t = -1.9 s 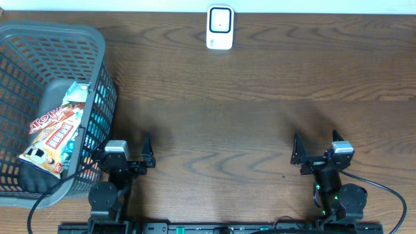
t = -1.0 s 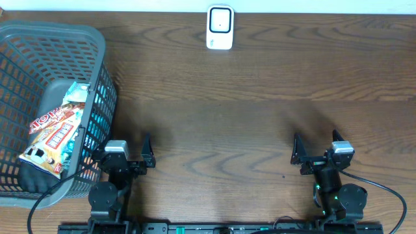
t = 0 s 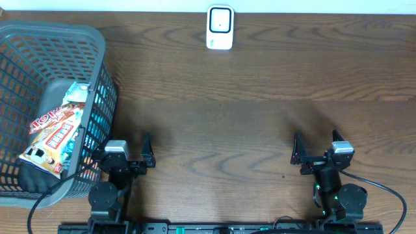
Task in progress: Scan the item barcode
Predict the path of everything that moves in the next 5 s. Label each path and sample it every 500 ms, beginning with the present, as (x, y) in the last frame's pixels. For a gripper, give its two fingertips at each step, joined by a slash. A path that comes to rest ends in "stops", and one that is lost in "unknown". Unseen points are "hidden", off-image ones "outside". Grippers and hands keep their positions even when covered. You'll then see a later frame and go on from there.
robot's left gripper: (113, 133)/(146, 133) (113, 133)/(146, 133) (134, 130)/(165, 139) (140, 127)/(171, 148) (138, 108)/(170, 123) (74, 100)/(121, 96) (35, 140)/(56, 99) (45, 146)/(36, 109) (65, 161)/(54, 135) (84, 166)/(73, 145) (89, 173)/(78, 152)

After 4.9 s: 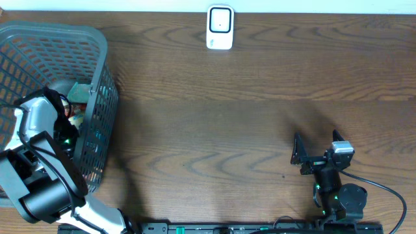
grey plastic basket: (55, 112) (58, 114) (55, 106) (55, 105) (55, 104) (55, 104) (56, 107) stops
blue Listerine mouthwash bottle: hidden hidden (78, 130) hidden hidden hidden (60, 114) (46, 115) (95, 104) (184, 103) (226, 117)
small orange packet: (89, 171) (85, 173) hidden hidden hidden hidden (64, 170) (64, 173) hidden (64, 173) (64, 173)
red Top chocolate bar: (59, 116) (67, 117) (60, 105) hidden hidden hidden (60, 108) (61, 110) hidden (61, 110) (61, 110)
light teal wipes pack: (83, 97) (90, 99) (87, 90) (86, 90) (86, 89) (86, 89) (88, 92) stops
yellow snack bag: (55, 138) (58, 136) (51, 122) hidden hidden hidden (51, 119) stops
robot's left gripper: (89, 172)/(77, 151) (81, 172)/(75, 153) (54, 155)/(60, 132) (50, 147)/(54, 116) (85, 145)/(83, 119) (84, 140)/(83, 123) (57, 133)/(56, 110) (30, 135)/(22, 108) (111, 106)/(122, 84) (185, 110)/(206, 103) (216, 123)/(236, 121)

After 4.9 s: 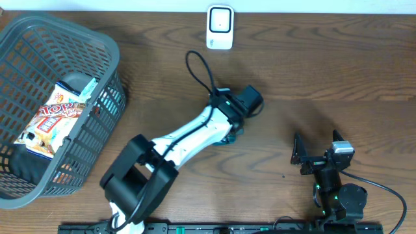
grey plastic basket: (57, 108) (57, 108) (57, 108) (56, 107) (52, 104) (49, 101) stops
small orange packet: (64, 173) (64, 173) (64, 173) (64, 173) hidden hidden hidden (62, 161) (62, 161) (62, 161) hidden
red Top chocolate bar: (61, 110) (61, 110) (61, 110) (60, 110) (54, 108) (49, 106) stops
light teal wipes pack: (90, 94) (90, 94) (90, 94) (89, 94) (81, 90) (74, 88) hidden (72, 86) stops
yellow snack bag: (51, 122) (51, 122) (51, 122) (50, 121) (44, 120) (39, 119) stops
robot's left gripper: (211, 125)/(231, 123) (219, 122)/(238, 120) (214, 130)/(234, 127) (187, 112)/(207, 112) (129, 96)/(130, 96) (108, 84)/(110, 83) (106, 70)/(134, 57) outside (33, 171)/(20, 143) (47, 173)/(39, 149) (55, 181)/(52, 157)

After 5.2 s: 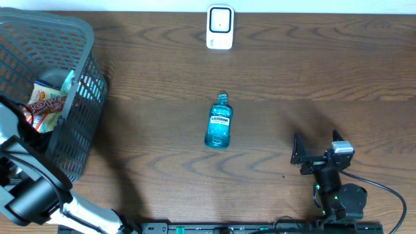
robot's left gripper: (60, 181)/(57, 157) (67, 171)/(67, 168) (47, 152)/(47, 150) (26, 90)/(26, 86) (160, 88)/(162, 86) (238, 107)/(241, 106) (243, 118)/(249, 117) (238, 120)/(249, 119) (183, 78)/(214, 74) (11, 110)/(33, 67) (23, 117)/(30, 80)

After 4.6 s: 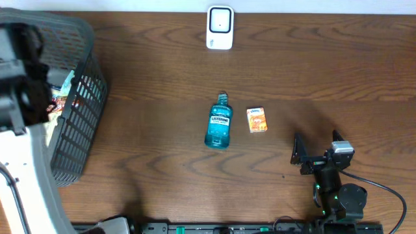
red Top chocolate bar: (47, 105) hidden hidden hidden hidden (34, 88) (81, 79) (135, 84) (170, 104) (190, 116) (190, 116)
robot's left gripper: (4, 121)/(18, 76) (38, 115)/(44, 82) (61, 116)/(67, 88) (64, 118)/(70, 91) (71, 111)/(71, 110) (35, 88)/(35, 87) (97, 78)/(99, 77) (177, 98)/(179, 98) (191, 120)/(192, 119) (173, 121)/(188, 120) (70, 70)/(101, 40)

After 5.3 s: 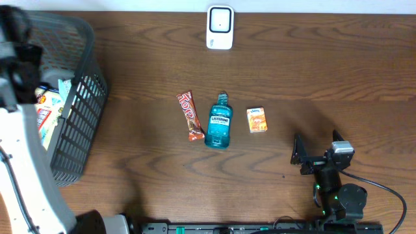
light teal wipes pack: (70, 92) (70, 92) (70, 92) hidden hidden (40, 79) (105, 82) (186, 103) (236, 119) stops
robot's left gripper: (6, 101)/(17, 58) (40, 111)/(42, 79) (73, 105)/(79, 77) (78, 109)/(85, 83) (82, 97)/(83, 95) (36, 85)/(36, 83) (91, 83)/(92, 82) (205, 106)/(207, 105) (236, 130)/(237, 129) (237, 124)/(238, 123) (230, 124)/(242, 122)

